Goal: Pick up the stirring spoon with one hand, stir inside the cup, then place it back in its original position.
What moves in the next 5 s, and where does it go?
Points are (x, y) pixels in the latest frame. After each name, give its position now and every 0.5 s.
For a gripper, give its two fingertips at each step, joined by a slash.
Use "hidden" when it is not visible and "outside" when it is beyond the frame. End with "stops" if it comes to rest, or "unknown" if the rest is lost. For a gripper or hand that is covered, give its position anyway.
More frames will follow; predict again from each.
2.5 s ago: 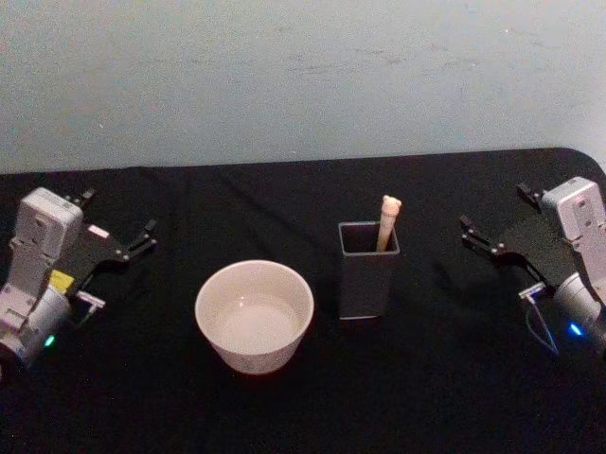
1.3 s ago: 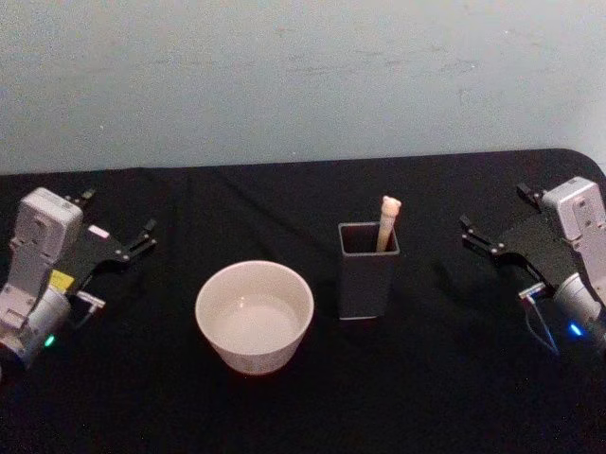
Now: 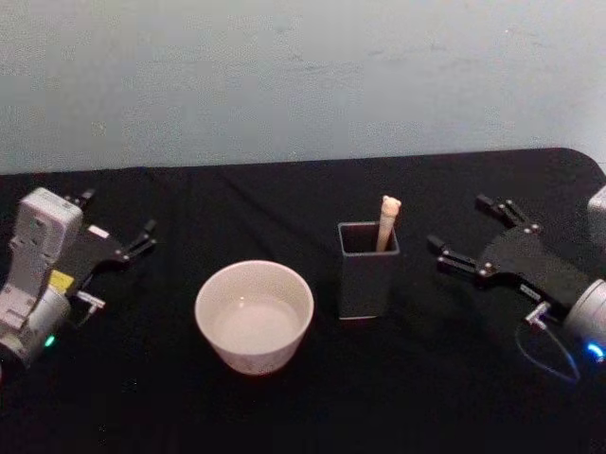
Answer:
metal spoon with cream bear handle: (381, 249) (381, 249) (381, 249) (381, 249) (381, 249) (381, 249) (381, 249) (385, 248) (386, 248) (384, 237) (382, 223)
robot's right gripper: (434, 240)/(482, 201) (394, 245)/(437, 207) (376, 234)/(419, 199) (368, 223)/(411, 192) (366, 221)/(408, 191) (366, 221)/(408, 191) (374, 214)/(399, 196) (384, 209)/(393, 202) (384, 209)/(393, 202) (380, 207)/(389, 200) (380, 188)/(389, 182)

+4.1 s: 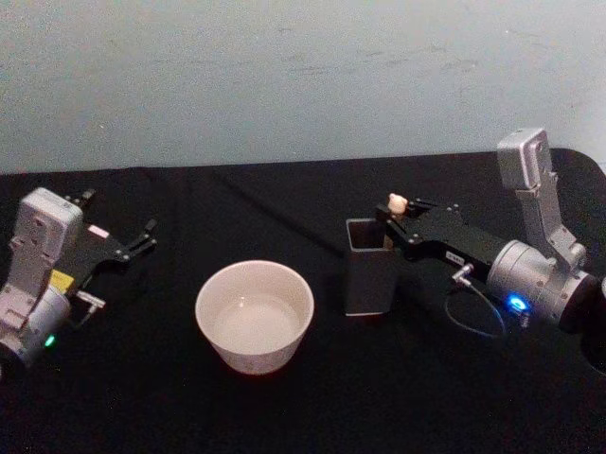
metal spoon with cream bear handle: (386, 248) (384, 234) (382, 220) (383, 191) (386, 151) (338, 174) (295, 227) (278, 262) (259, 278) (255, 271) (262, 253)
robot's right gripper: (384, 209)/(393, 202) (378, 205)/(387, 199) (382, 182)/(391, 176) (395, 143)/(404, 138) (396, 98)/(407, 93) (341, 125)/(351, 118) (293, 179)/(301, 170) (270, 223)/(278, 213) (248, 239)/(255, 229) (225, 245)/(233, 234) (235, 212)/(244, 202)

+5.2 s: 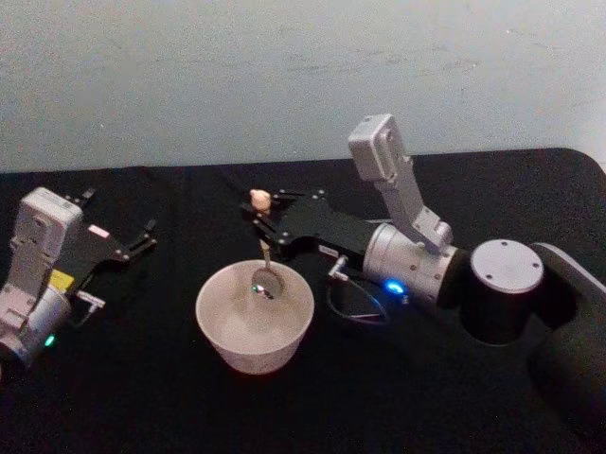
metal spoon with cream bear handle: (265, 246) (287, 272) (268, 300) (273, 297) (278, 295) (283, 292) (261, 294) (240, 296) (262, 288) (283, 281) (265, 299)
robot's right gripper: (250, 207)/(258, 197) (274, 240)/(282, 229) (253, 265)/(260, 253) (230, 260)/(238, 249) (248, 237)/(257, 226) (269, 262)/(277, 250) (245, 289)/(252, 276) (228, 264)/(236, 252) (251, 231)/(260, 221) (278, 241)/(286, 231) (258, 270)/(265, 259)

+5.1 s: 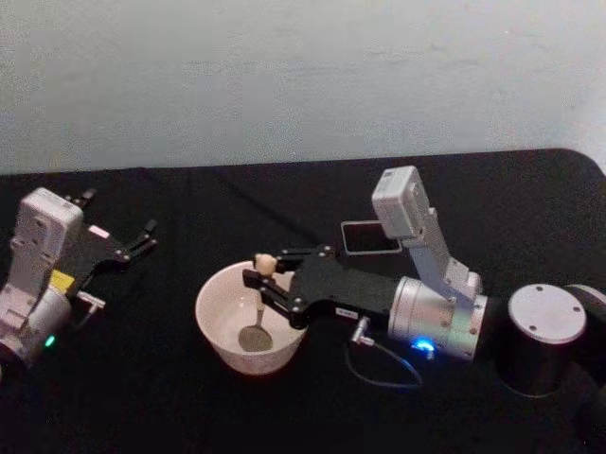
metal spoon with cream bear handle: (259, 304) (233, 297) (251, 288) (270, 280) (266, 278) (275, 253) (303, 208) (332, 193) (361, 178) (374, 182) (376, 199)
robot's right gripper: (250, 272)/(257, 261) (222, 264)/(230, 252) (239, 231)/(248, 221) (259, 248)/(267, 237) (257, 244)/(265, 233) (268, 219)/(277, 209) (304, 165)/(315, 158) (339, 140)/(351, 135) (369, 131)/(381, 126) (398, 122)/(409, 117) (396, 145)/(407, 140)

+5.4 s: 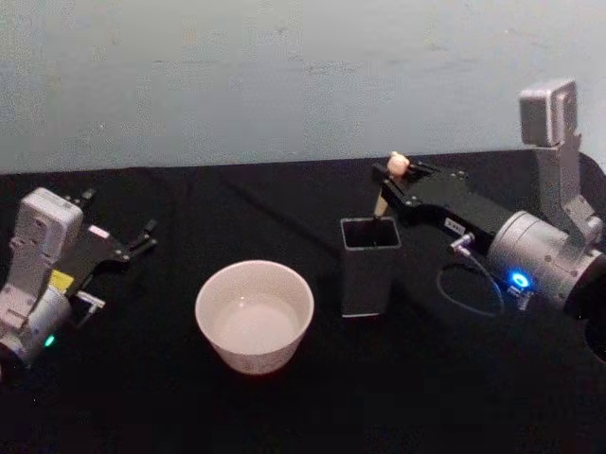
metal spoon with cream bear handle: (378, 212) (373, 229) (368, 247) (367, 254) (370, 254) (375, 254) (377, 256) (377, 256) (379, 253) (380, 250) (382, 248)
robot's right gripper: (381, 170)/(392, 164) (370, 196)/(380, 190) (365, 212)/(375, 206) (365, 217)/(375, 210) (368, 215)/(378, 209) (374, 217)/(384, 211) (375, 220)/(385, 215) (375, 220)/(385, 215) (372, 221)/(387, 213) (360, 227)/(397, 207) (358, 222)/(404, 198)

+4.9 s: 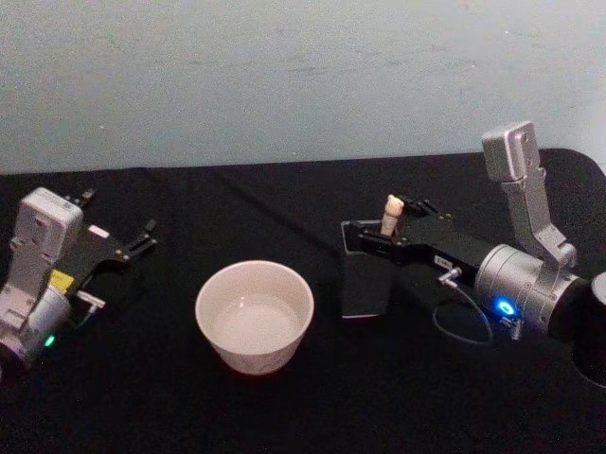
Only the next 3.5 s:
robot's right gripper: (356, 227)/(402, 203) (385, 168)/(437, 149) (438, 156)/(497, 142) (440, 205)/(497, 191) stops

